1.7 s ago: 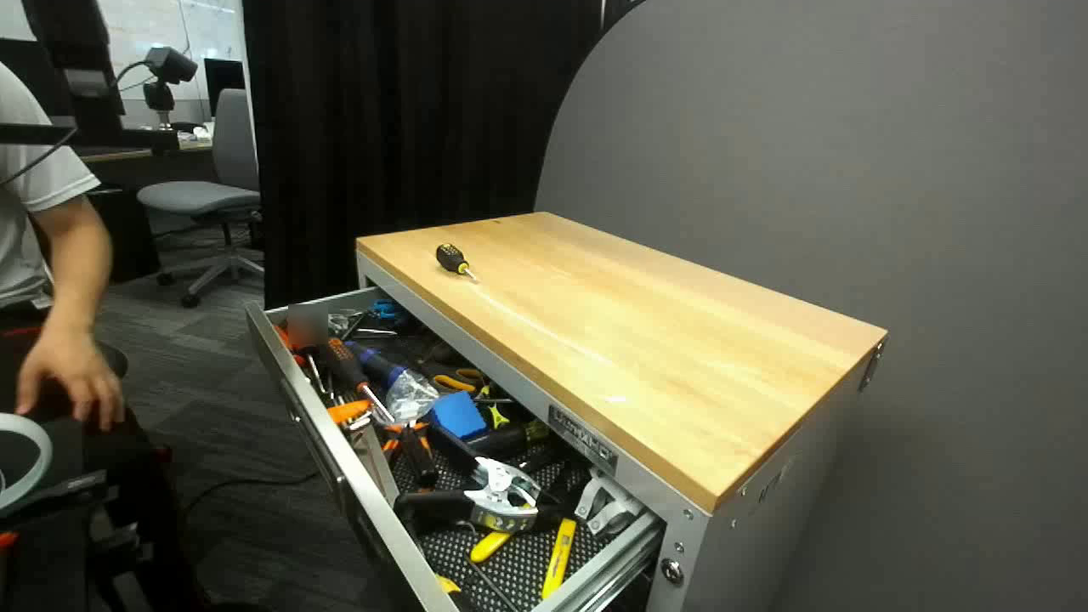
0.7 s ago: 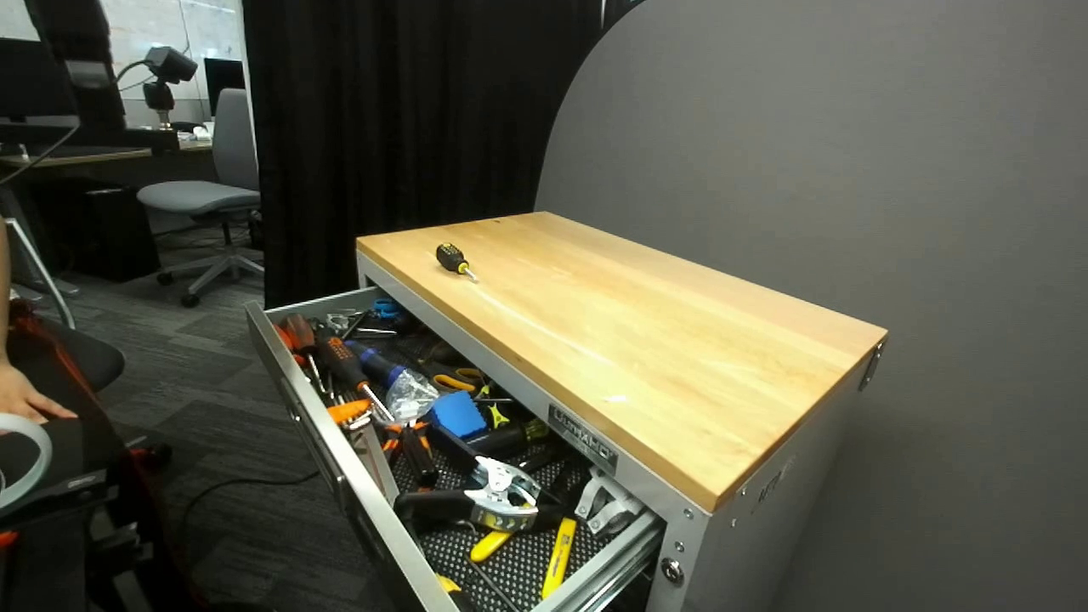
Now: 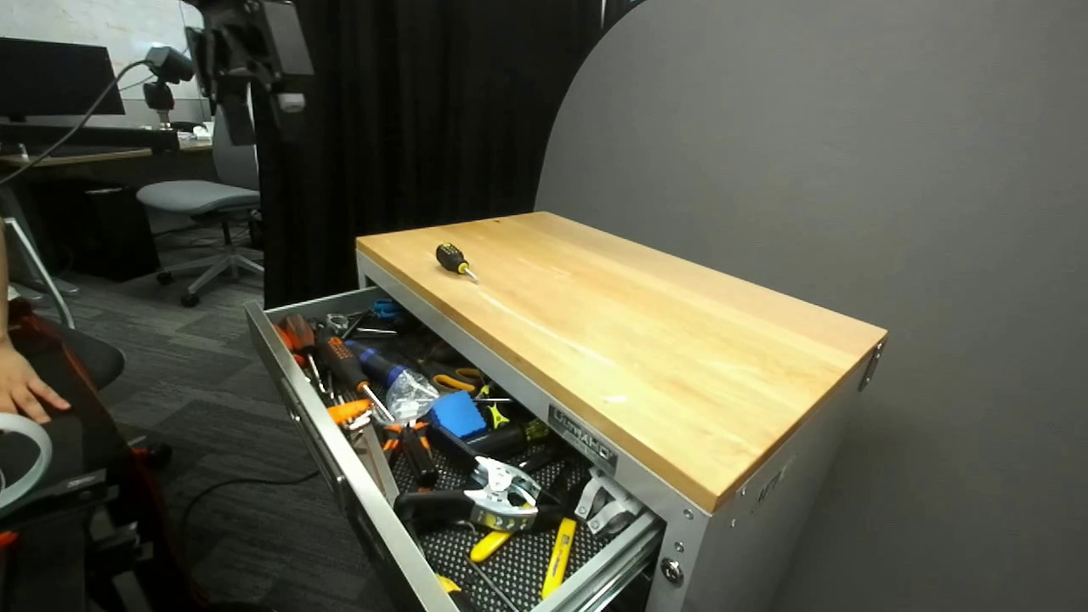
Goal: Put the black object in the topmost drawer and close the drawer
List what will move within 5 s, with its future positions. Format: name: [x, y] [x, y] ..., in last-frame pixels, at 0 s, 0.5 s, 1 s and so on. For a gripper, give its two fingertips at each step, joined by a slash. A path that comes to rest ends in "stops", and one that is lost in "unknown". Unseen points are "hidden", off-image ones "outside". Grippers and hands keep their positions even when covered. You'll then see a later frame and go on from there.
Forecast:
gripper: [296, 141]/[249, 146] [418, 161]/[366, 167] [457, 185]/[406, 186] [455, 212]/[404, 206] [444, 247]/[392, 238] [471, 239]/[424, 242] [480, 236]/[436, 246] [468, 261]/[435, 268] [469, 251]/[426, 260] [466, 257]/[434, 264] [467, 257]/[442, 262]

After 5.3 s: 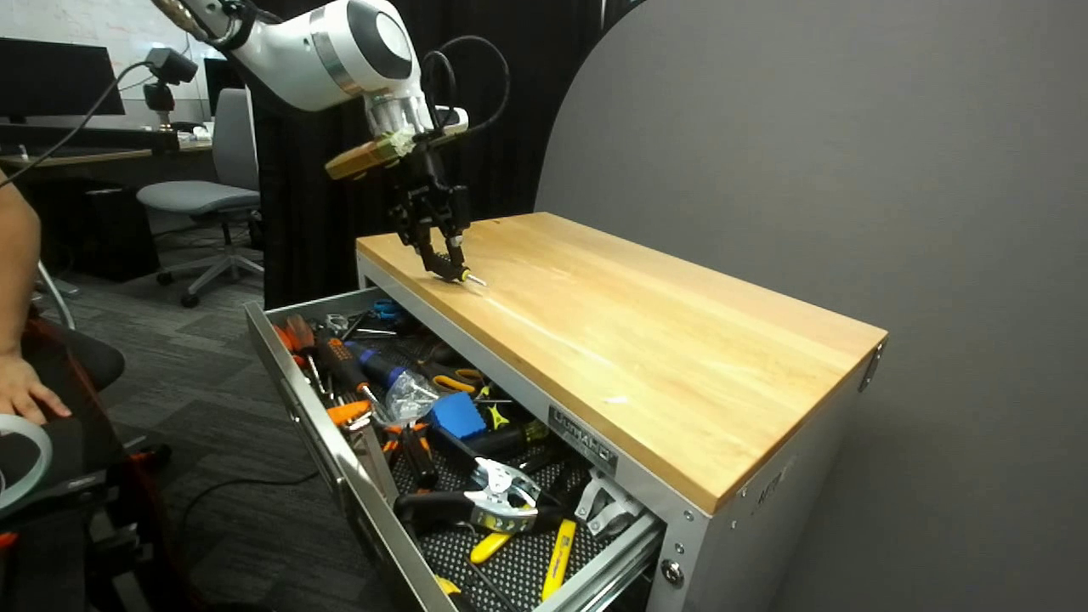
black and yellow stubby screwdriver: [449, 269] [400, 276] [369, 299] [370, 325] [388, 347] [388, 347] [388, 347] [388, 347] [390, 346] [393, 345] hidden
metal tool drawer with black front: [430, 450] [430, 450] [430, 450] [430, 450] [430, 450] [430, 450] [430, 450] [430, 450] [433, 450] [446, 444] [469, 434]
gripper: [460, 263]/[436, 269] [411, 261]/[393, 269] [366, 295]/[352, 297] [374, 299]/[359, 301] [384, 295]/[357, 298] [344, 294]/[327, 298] [295, 329]/[296, 327] [273, 386]/[280, 372] [275, 413]/[278, 394] [293, 423]/[286, 402] [338, 406]/[321, 387]

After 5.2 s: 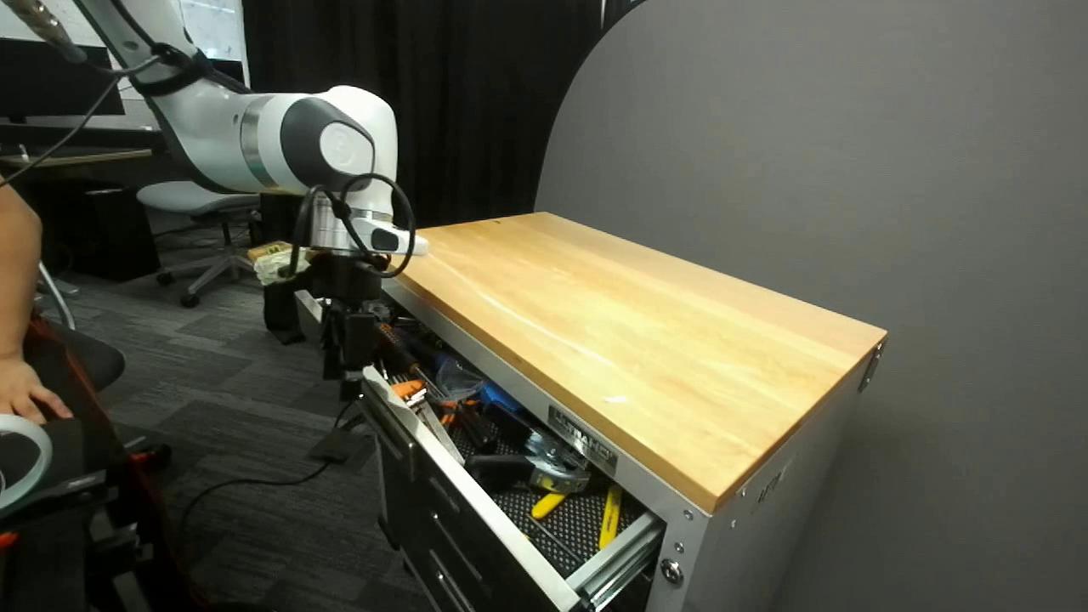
metal tool drawer with black front: [478, 430] [497, 421] [505, 418] [505, 418] [505, 418] [506, 417] [515, 414] [529, 407] [541, 401] stops
gripper: [351, 399]/[334, 381] [371, 362]/[355, 337] [405, 324]/[389, 291] [359, 335]/[349, 307] [330, 360]/[325, 351] [350, 372]/[349, 371] [384, 371]/[383, 371] [404, 360]/[404, 359] [418, 352]/[418, 352] [421, 350]/[421, 349] [404, 322]/[404, 321]

